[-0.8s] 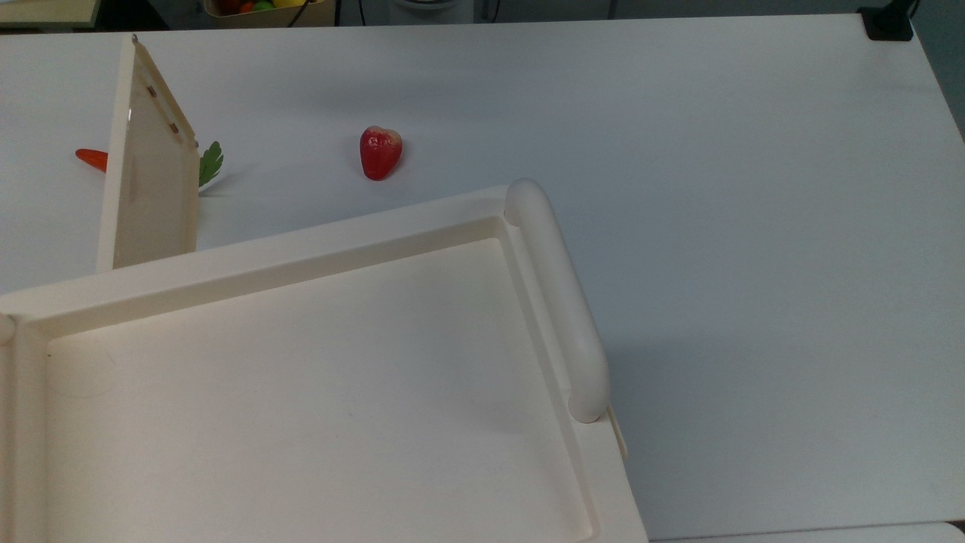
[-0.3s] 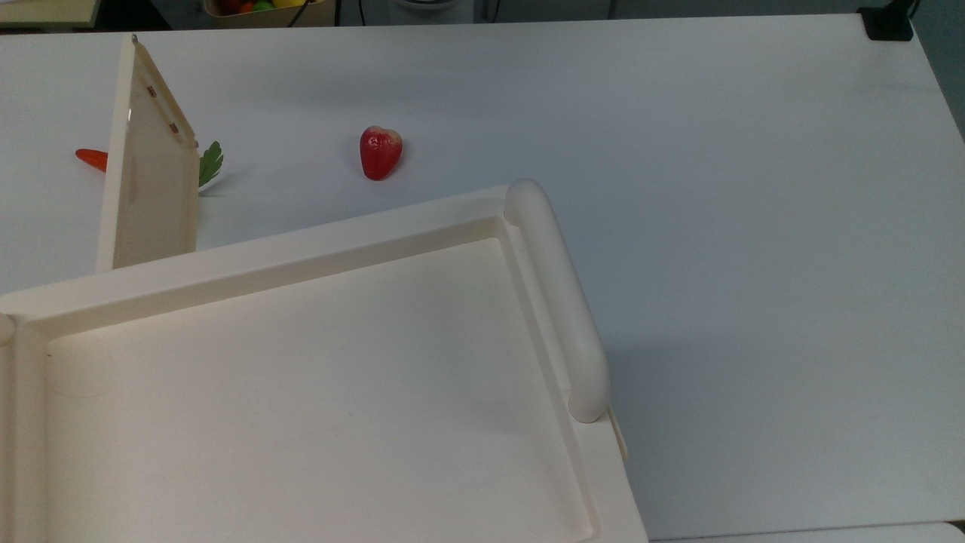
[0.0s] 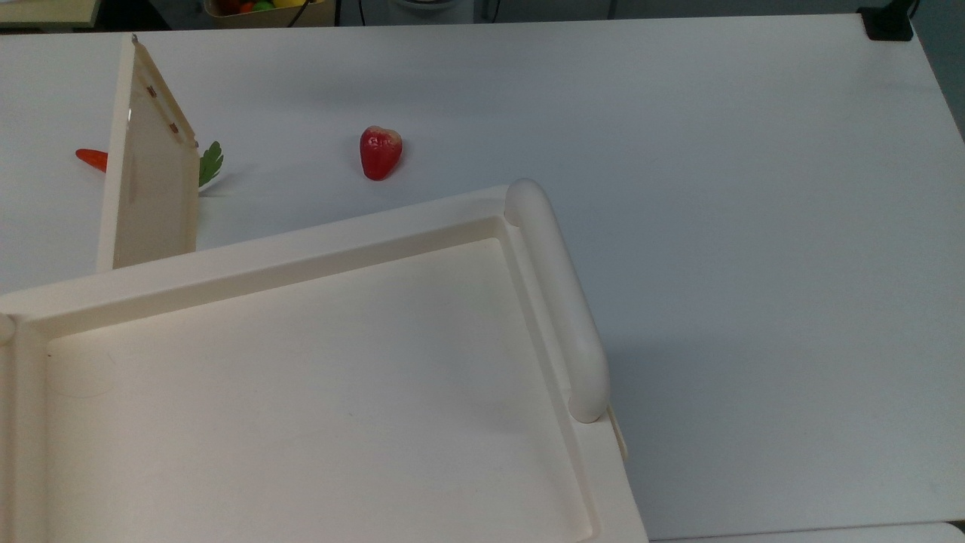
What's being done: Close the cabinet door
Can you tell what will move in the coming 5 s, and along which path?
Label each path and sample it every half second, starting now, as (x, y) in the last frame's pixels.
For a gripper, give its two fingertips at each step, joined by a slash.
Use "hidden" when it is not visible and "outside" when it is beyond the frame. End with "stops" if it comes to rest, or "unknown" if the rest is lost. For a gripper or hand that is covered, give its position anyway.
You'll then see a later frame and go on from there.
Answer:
cream cabinet door: (152, 187) (152, 187) (152, 187) (152, 187) (152, 187) (152, 187) (191, 190) (260, 208) (280, 218) (301, 244) hidden
gripper: outside outside outside (127, 20)/(127, 20) (50, 64)/(51, 64) (69, 126)/(70, 126) (143, 152)/(143, 152) (239, 172)/(240, 172) (336, 185)/(336, 185) (341, 234)/(342, 233) (386, 289)/(387, 289)

